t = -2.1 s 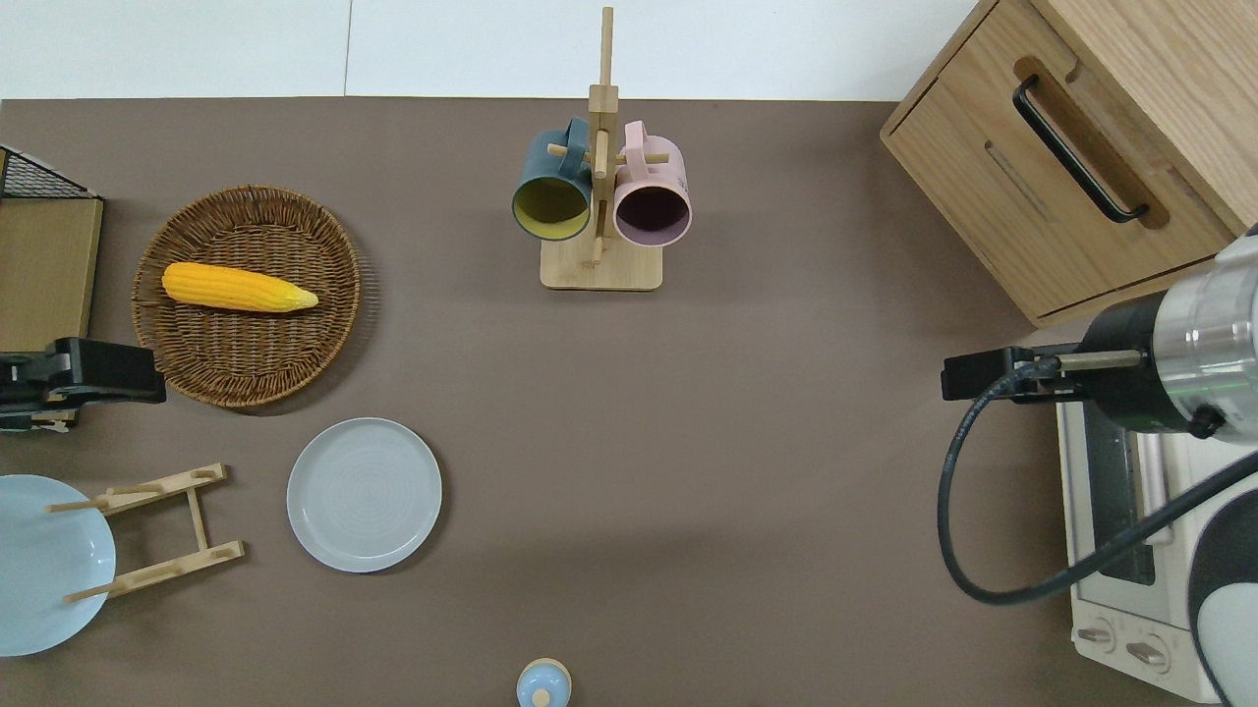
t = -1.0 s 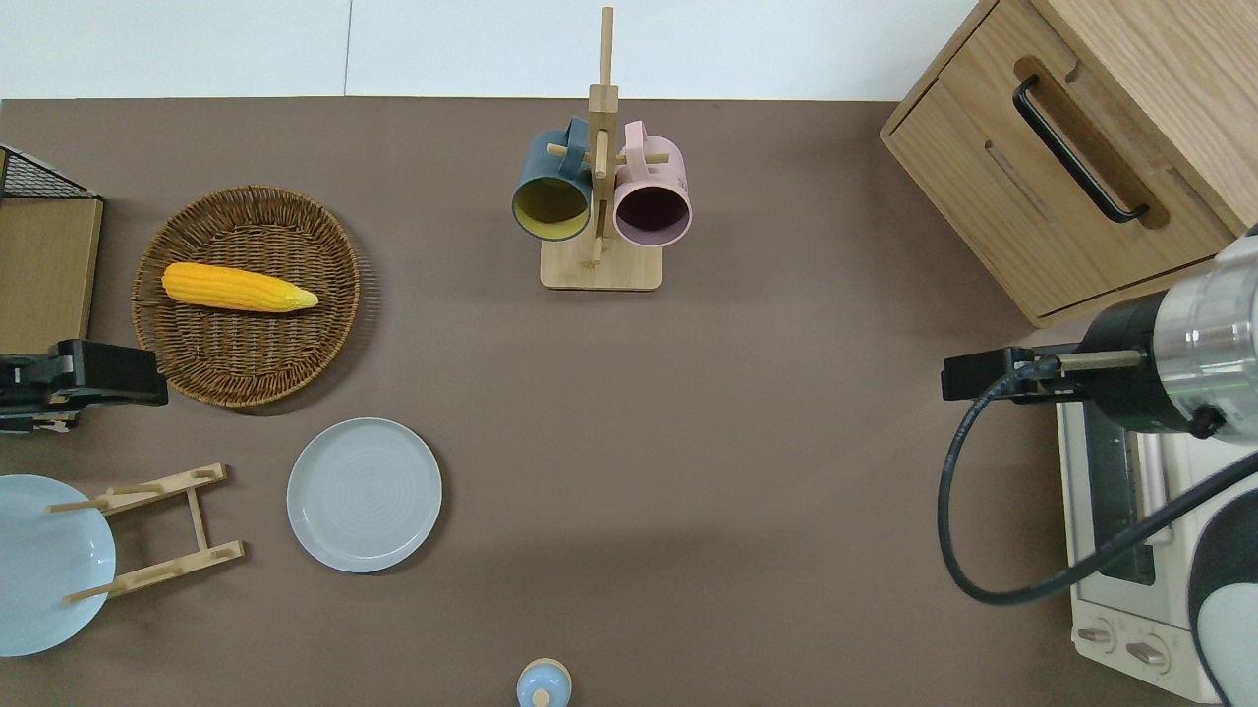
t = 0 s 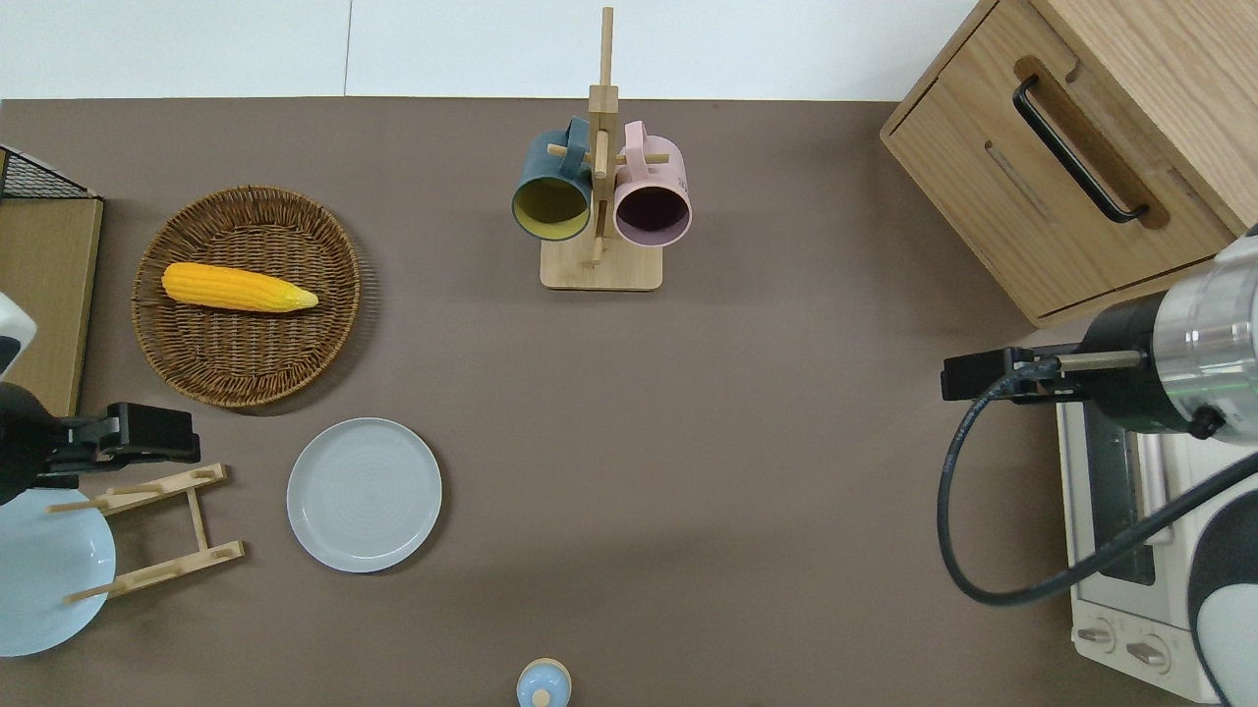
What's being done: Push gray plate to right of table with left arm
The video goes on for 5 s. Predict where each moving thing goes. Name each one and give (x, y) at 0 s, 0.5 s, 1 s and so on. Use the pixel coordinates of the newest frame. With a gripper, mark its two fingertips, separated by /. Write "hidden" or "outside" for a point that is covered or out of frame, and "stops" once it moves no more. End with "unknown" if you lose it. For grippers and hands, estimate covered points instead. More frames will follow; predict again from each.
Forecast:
gray plate: (364, 495) (364, 495) (364, 495) (364, 495) (364, 495) (364, 495) (364, 495) (364, 495) (366, 499) (371, 506) (397, 501)
left gripper: (199, 438)/(199, 458) (224, 454)/(224, 472) (261, 471)/(261, 489) (289, 494)/(289, 511) (295, 503)/(295, 520) (321, 513)/(321, 529) (328, 516)/(328, 531) (327, 512)/(327, 526) (314, 509)/(314, 526) (316, 504)/(316, 522) (342, 499)/(344, 517)

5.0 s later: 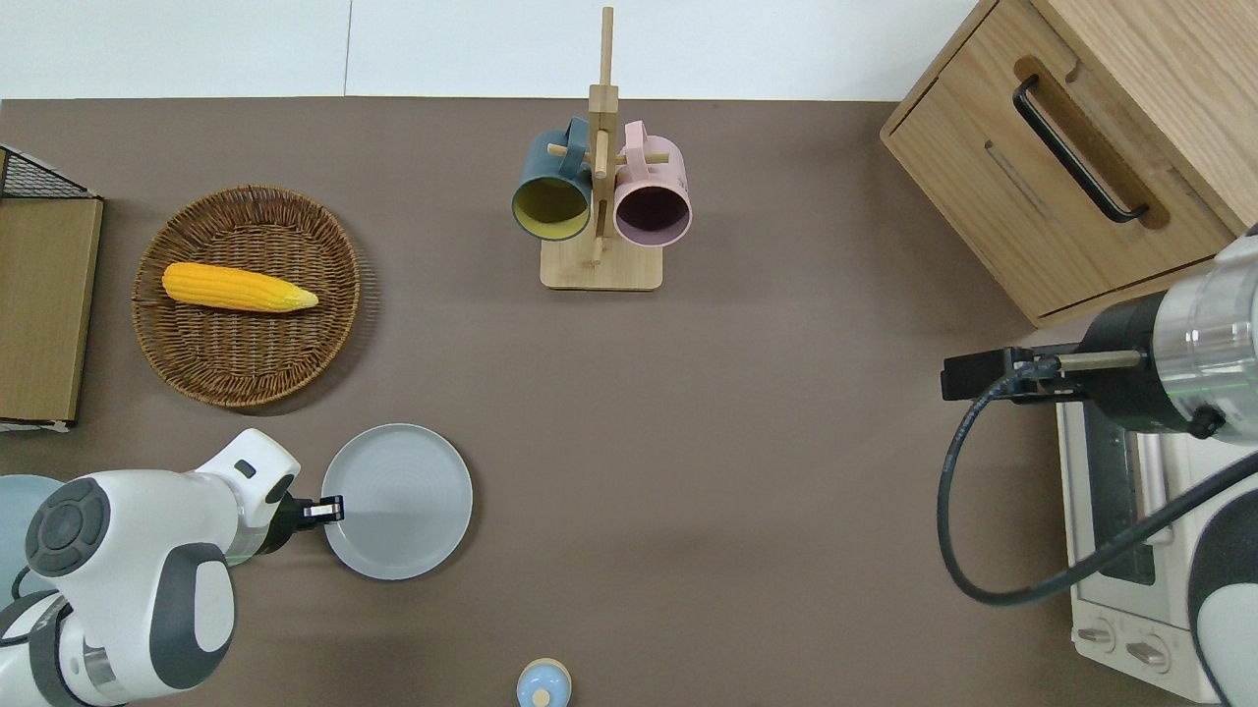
gray plate: (397, 501) (456, 499) (531, 507) (609, 518) (688, 528) (727, 533) (751, 536) stops
left gripper: (342, 499)/(344, 517) (408, 499)/(409, 517) (488, 510)/(491, 527) (572, 524)/(577, 540) (657, 538)/(662, 554) (696, 543)/(703, 560) (700, 539)/(706, 557) (650, 522)/(654, 540) (601, 505)/(602, 523) (484, 496)/(484, 514) (343, 490)/(343, 507)

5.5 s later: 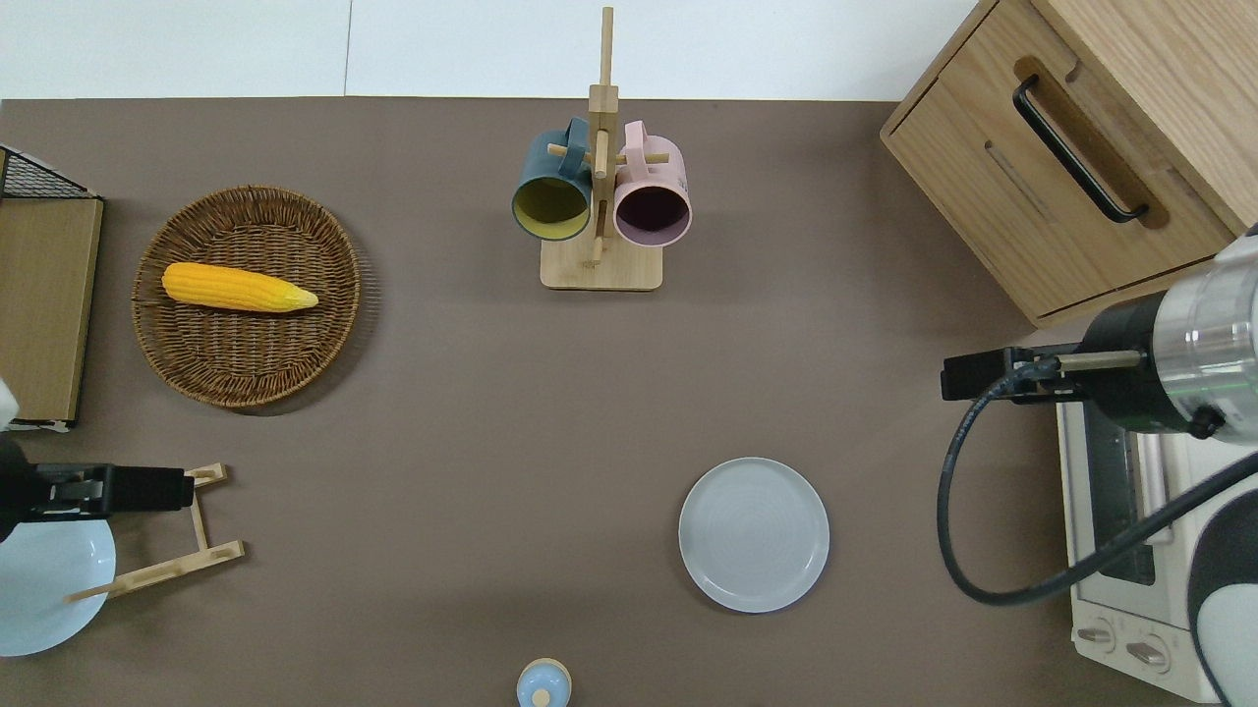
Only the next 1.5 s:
left gripper: (193, 483)/(193, 501) (174, 474)/(174, 492) (156, 464)/(156, 483) (144, 458)/(144, 477)

